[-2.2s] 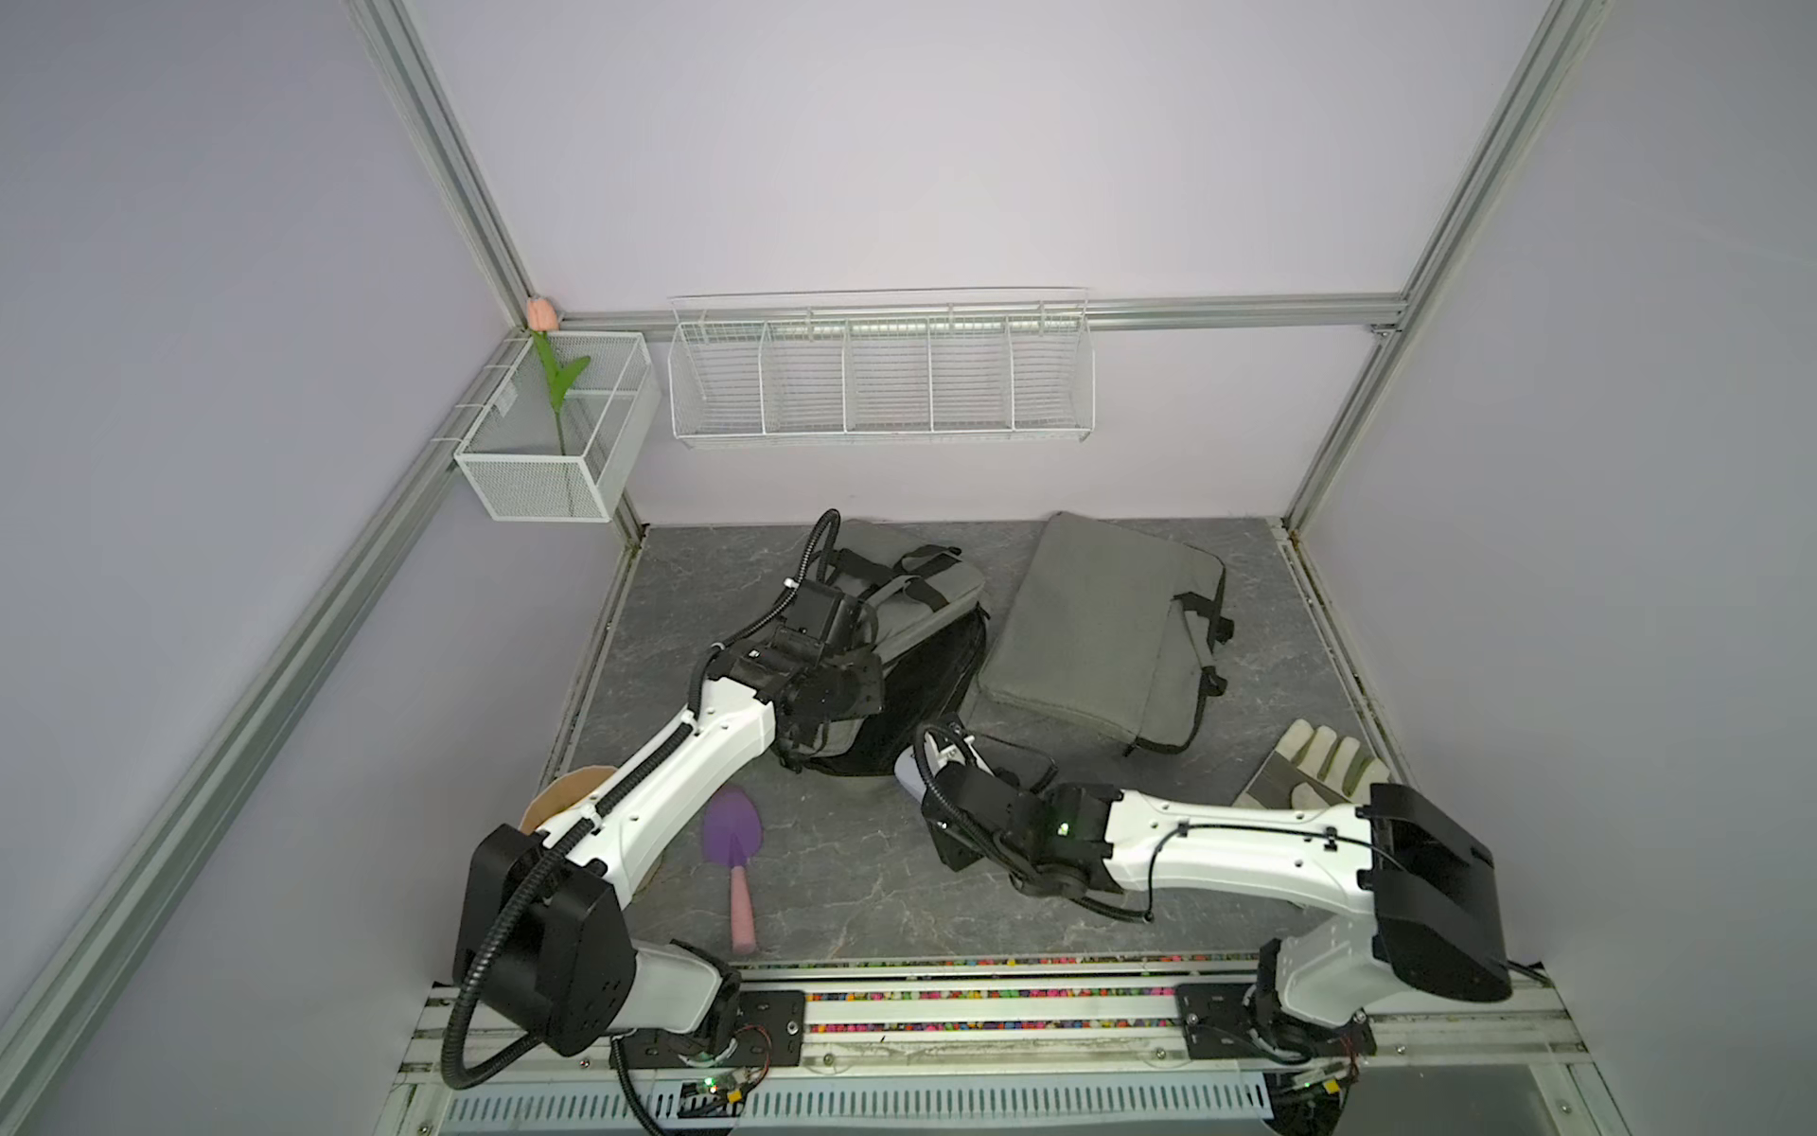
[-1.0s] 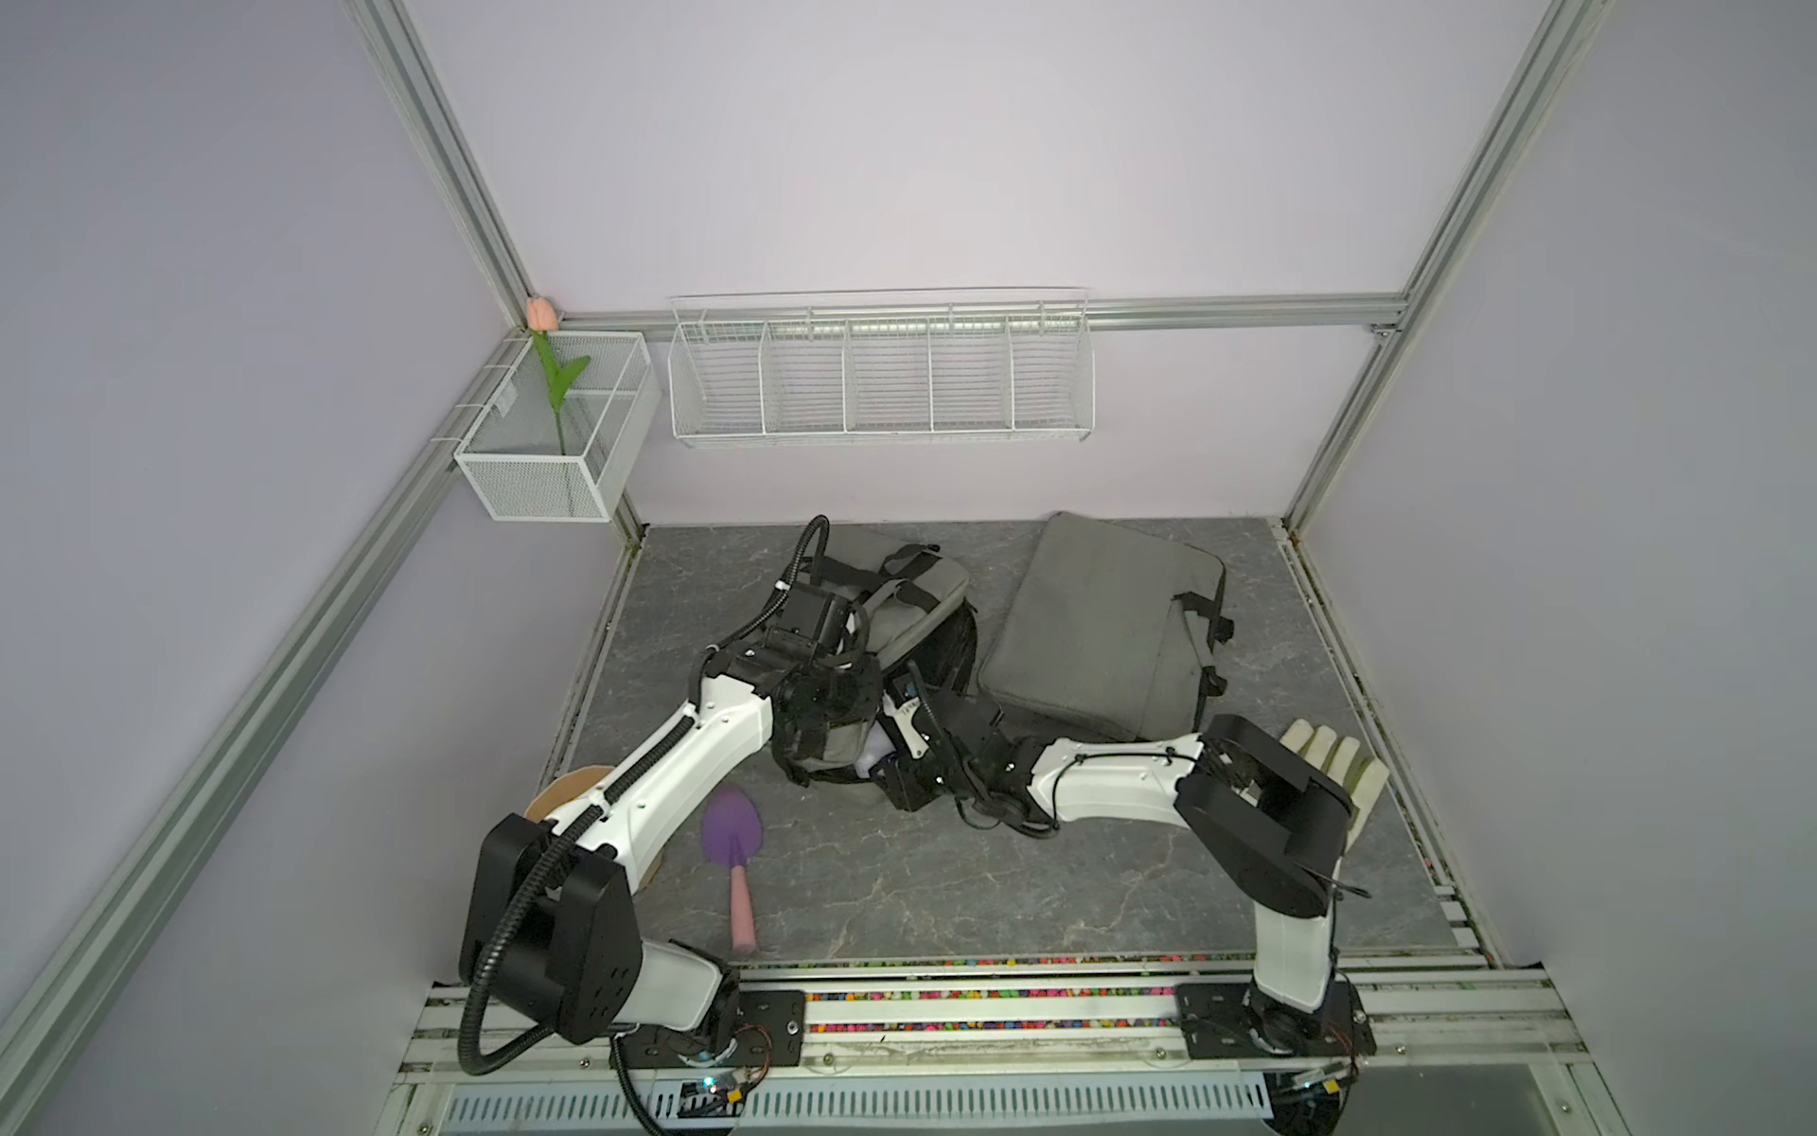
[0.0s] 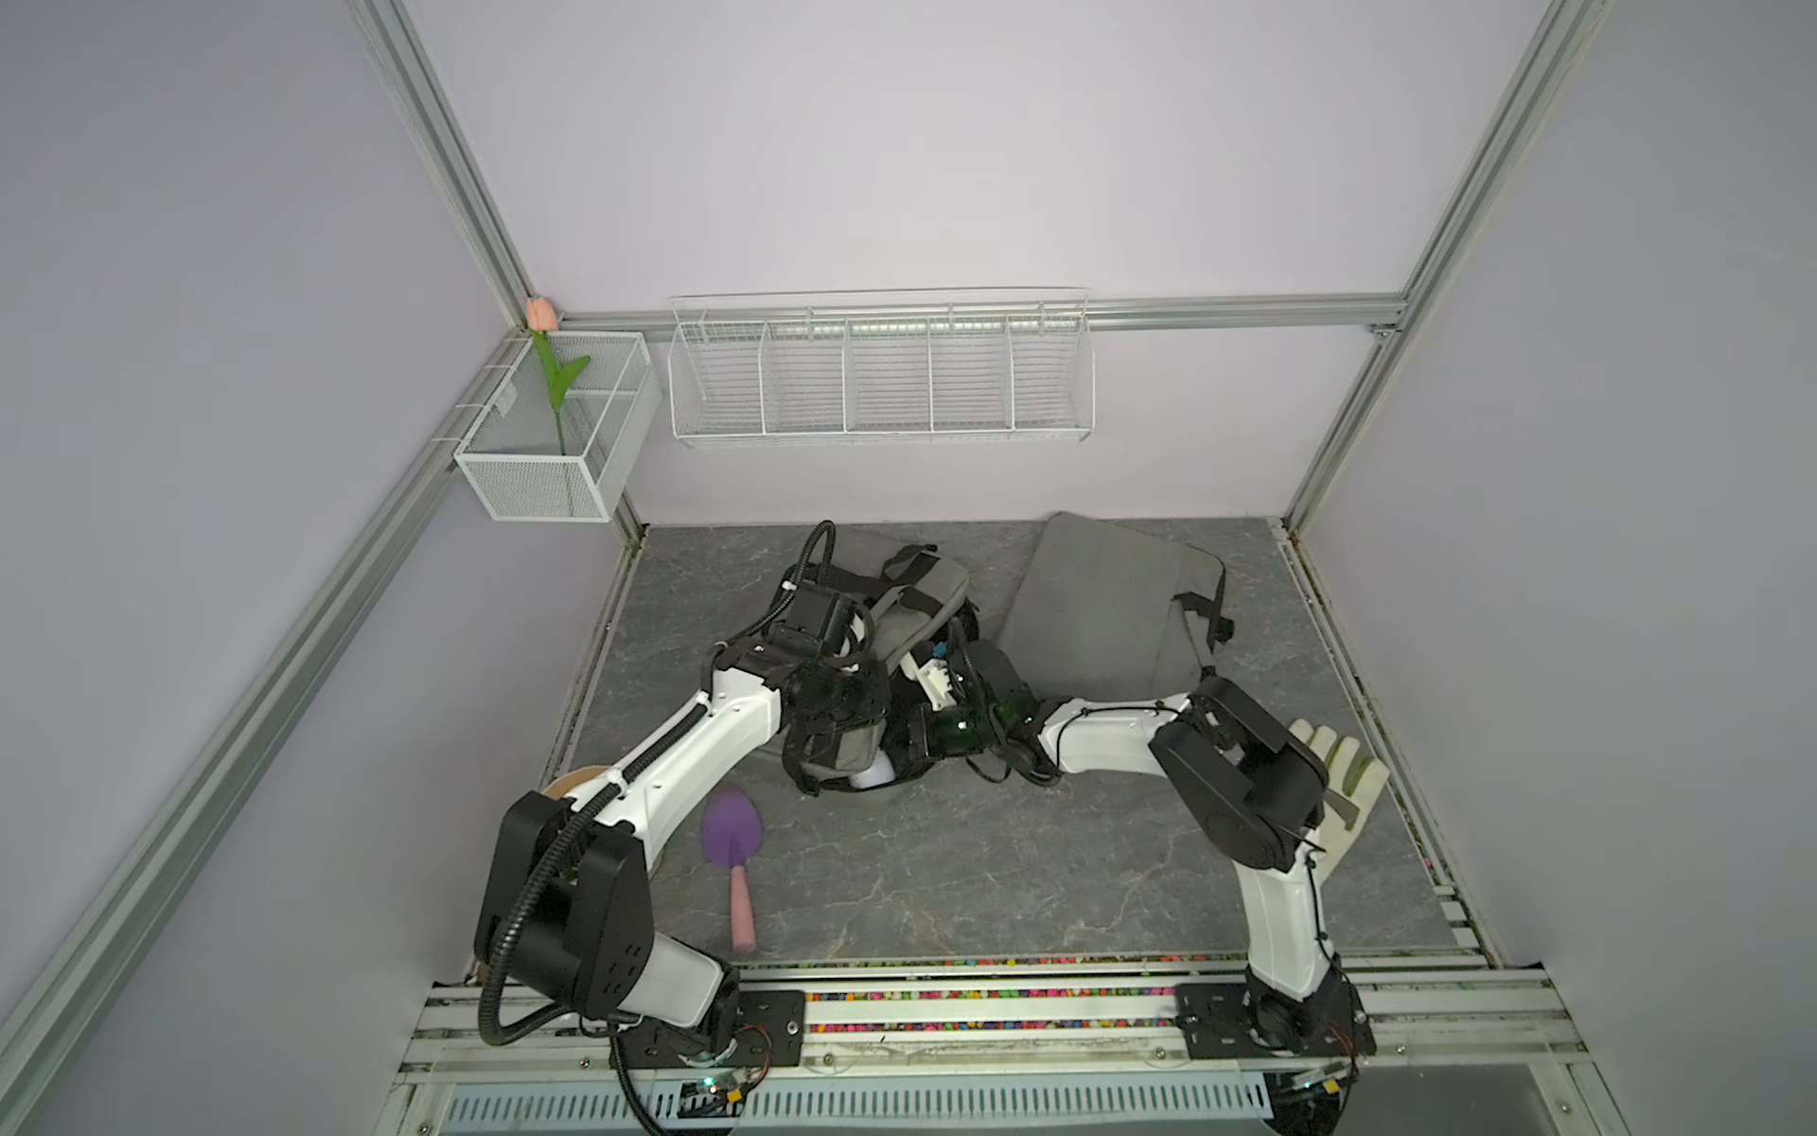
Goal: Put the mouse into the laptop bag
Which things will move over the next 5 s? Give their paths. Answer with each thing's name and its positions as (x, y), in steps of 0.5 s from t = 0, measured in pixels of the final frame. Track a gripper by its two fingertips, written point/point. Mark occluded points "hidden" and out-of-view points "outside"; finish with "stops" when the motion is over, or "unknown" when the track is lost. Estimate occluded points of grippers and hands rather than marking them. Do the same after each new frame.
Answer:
robot's left gripper: (885, 708)/(886, 708) (886, 710)/(886, 710) (890, 706)/(891, 706) (893, 704)/(894, 704) (893, 704)/(893, 704) (894, 689)/(929, 677) (938, 653)/(940, 653) (938, 640)/(938, 639) (893, 627)/(894, 627) (910, 656)/(910, 656) (931, 694)/(932, 694)
robot's right gripper: (877, 744)/(878, 744) (880, 765)/(881, 766) (888, 799)/(889, 799) (878, 772)/(879, 772) (852, 760)/(854, 760) (954, 683)/(960, 683) (981, 627)/(993, 627) (982, 603)/(1004, 598) (950, 615)/(972, 601) (974, 596)/(992, 594) (1008, 591)/(1018, 592)

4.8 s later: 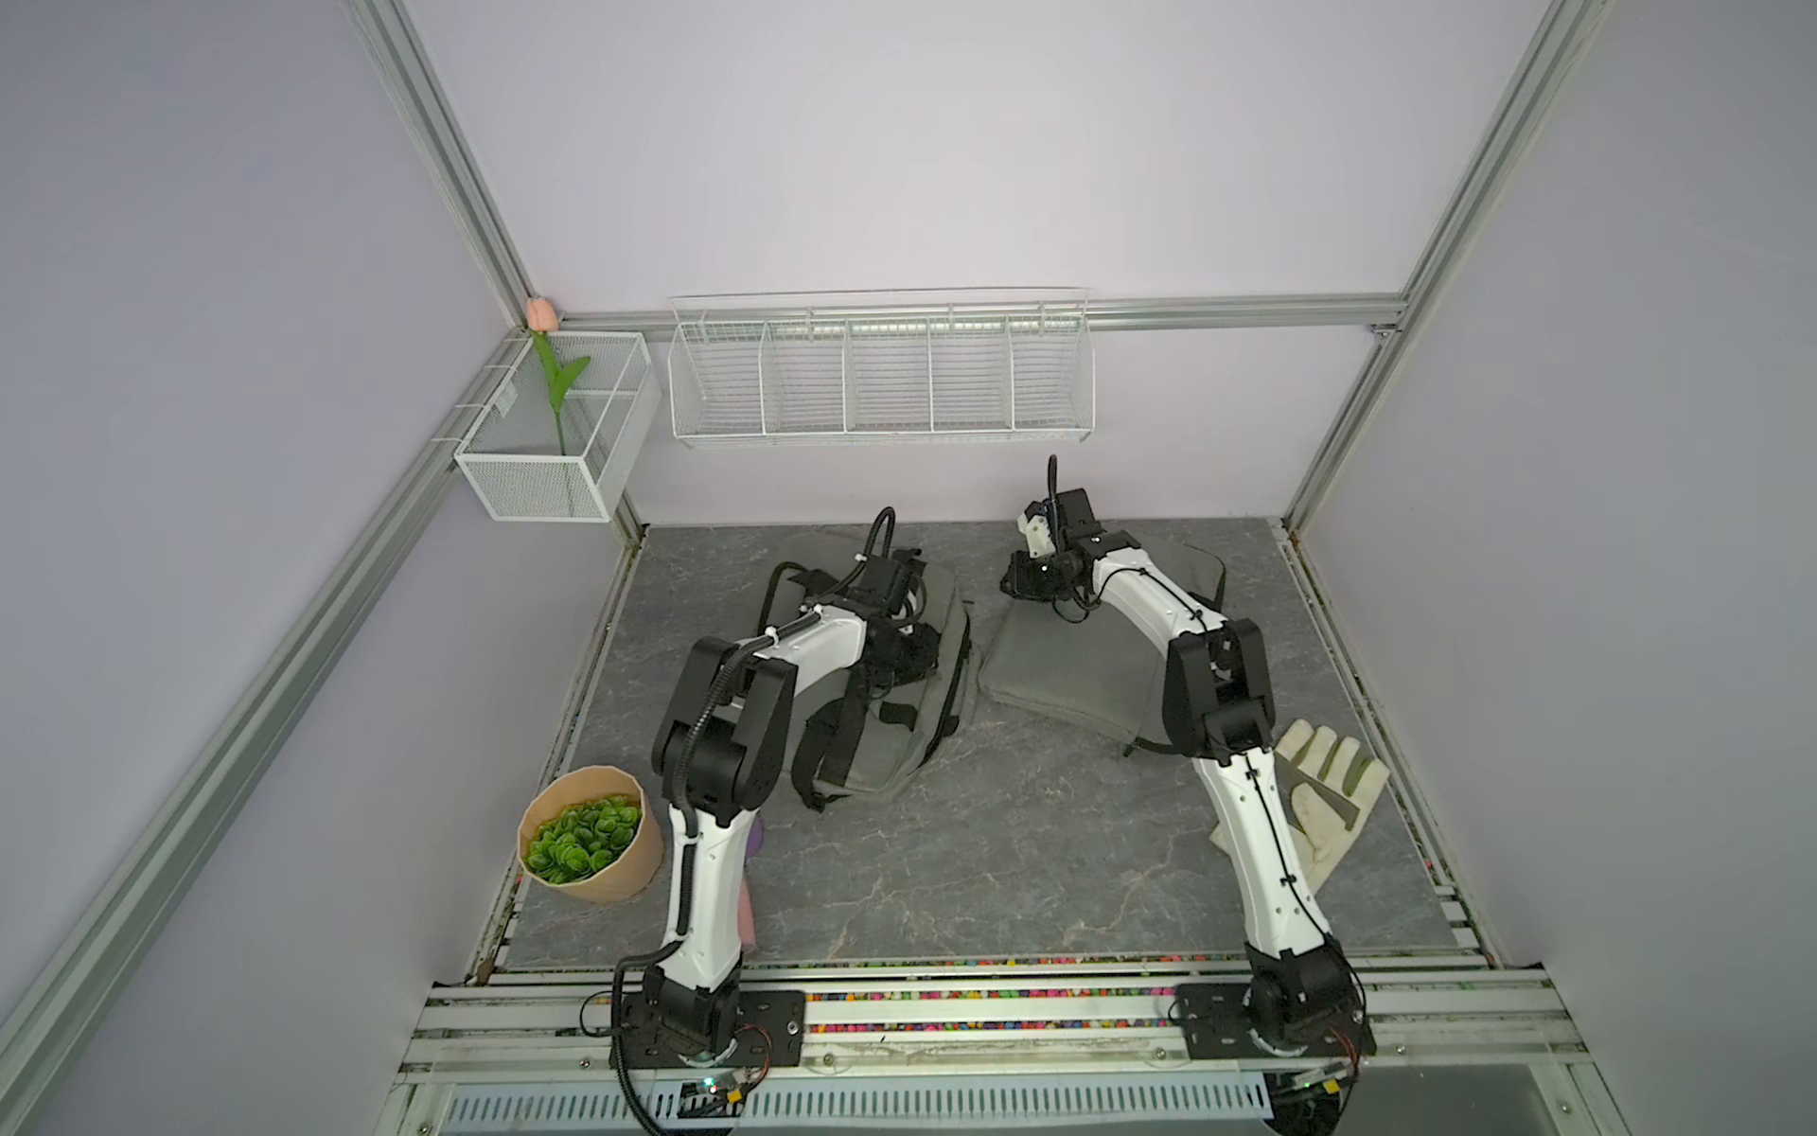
robot's left gripper: (933, 676)/(934, 676) (910, 678)/(910, 677) (917, 586)/(918, 586) (919, 634)/(919, 634) (912, 632)/(912, 632) (917, 639)/(917, 639) (918, 642)/(919, 642) (923, 639)/(923, 639) (924, 639)/(925, 638) (933, 628)/(934, 628) (915, 601)/(915, 601)
robot's right gripper: (1003, 586)/(1013, 587) (967, 613)/(980, 610) (961, 641)/(982, 633) (959, 614)/(975, 603) (959, 634)/(974, 619) (947, 627)/(950, 622) (964, 638)/(965, 636) (961, 672)/(962, 670) (940, 693)/(941, 692) (933, 777)/(934, 775) (1000, 753)/(1002, 753)

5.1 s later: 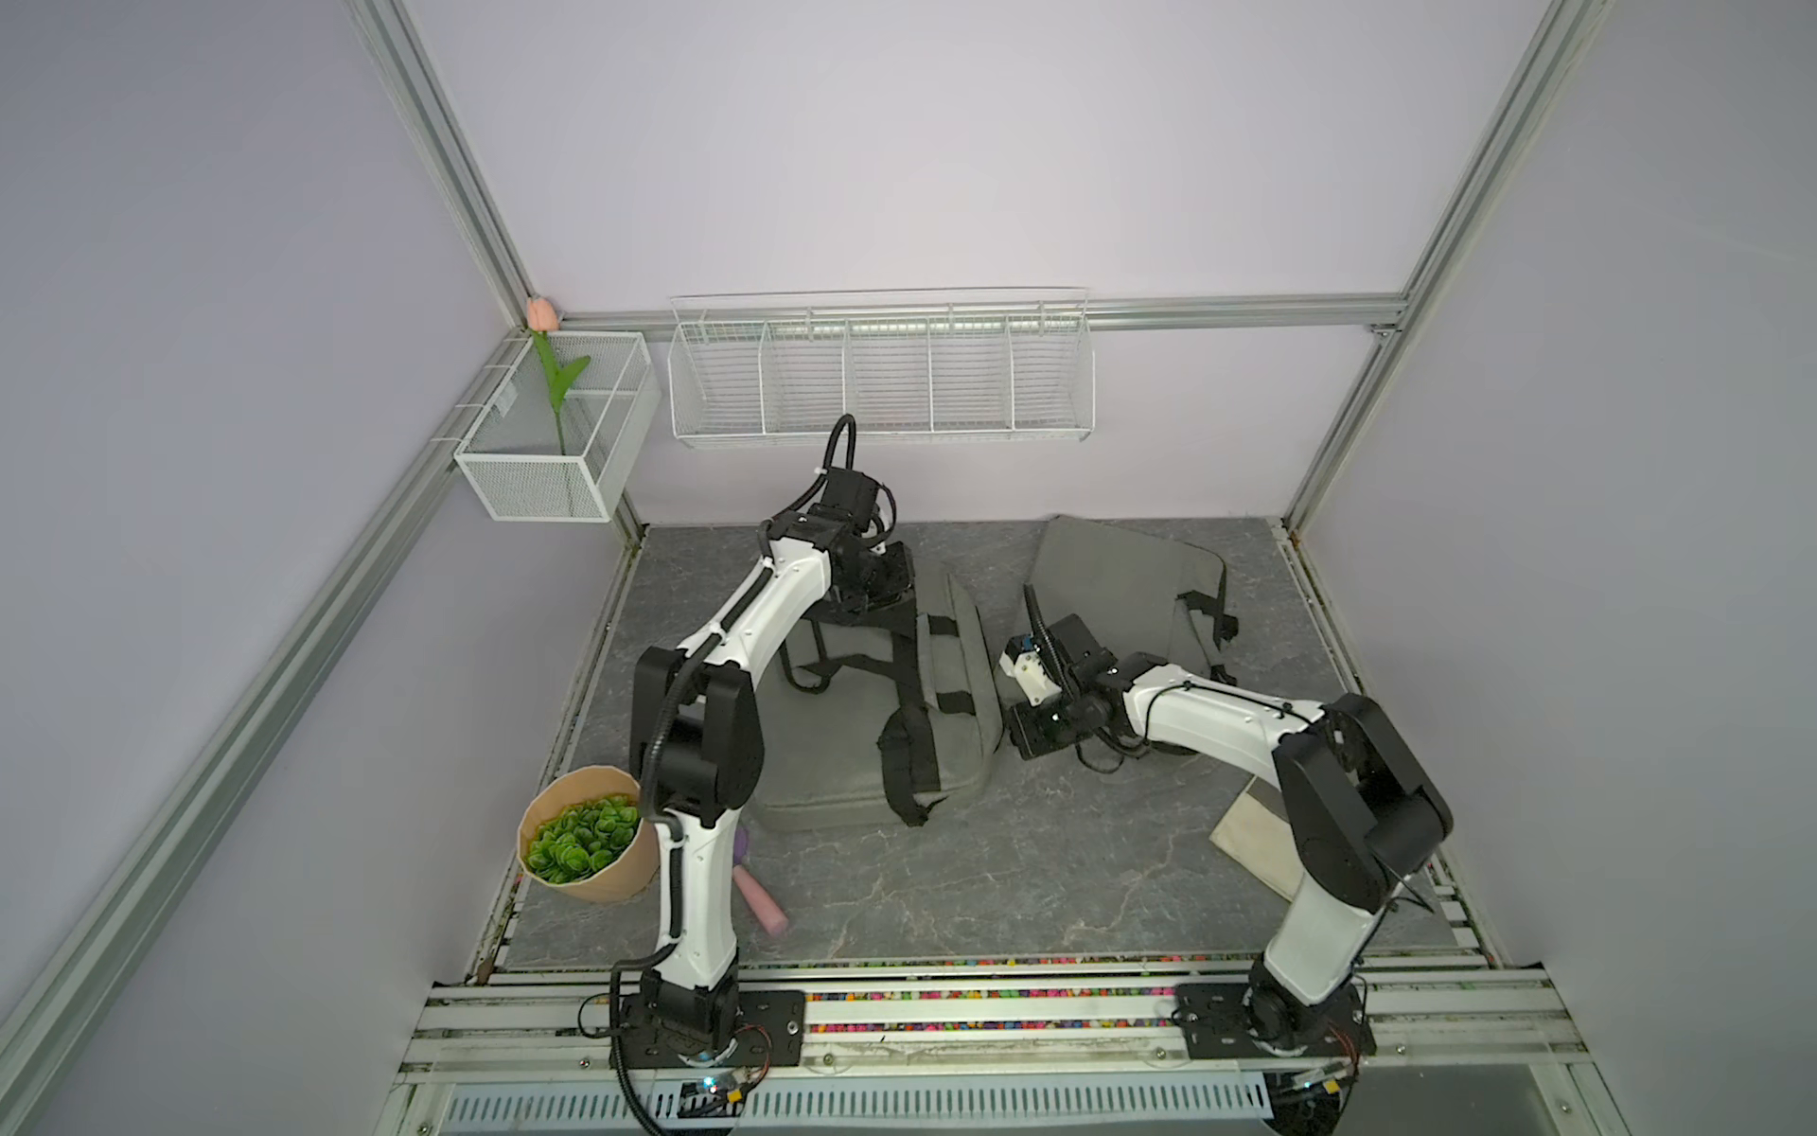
robot's left gripper: (912, 595)/(913, 595) (952, 681)/(953, 681) (963, 669)/(963, 669) (963, 664)/(963, 664) (958, 661)/(959, 660) (968, 696)/(968, 695) (977, 730)/(977, 730) (982, 726)/(982, 726) (950, 613)/(965, 611) (740, 634)/(822, 629) (696, 693)/(768, 684)
robot's right gripper: (1012, 739)/(1014, 738) (995, 742)/(996, 741) (979, 804)/(981, 803) (915, 834)/(916, 832) (936, 823)/(937, 822) (949, 818)/(950, 817) (924, 845)/(926, 844) (860, 891)/(897, 846) (957, 779)/(1013, 724) (1150, 683)/(1221, 664) (1197, 678)/(1264, 678)

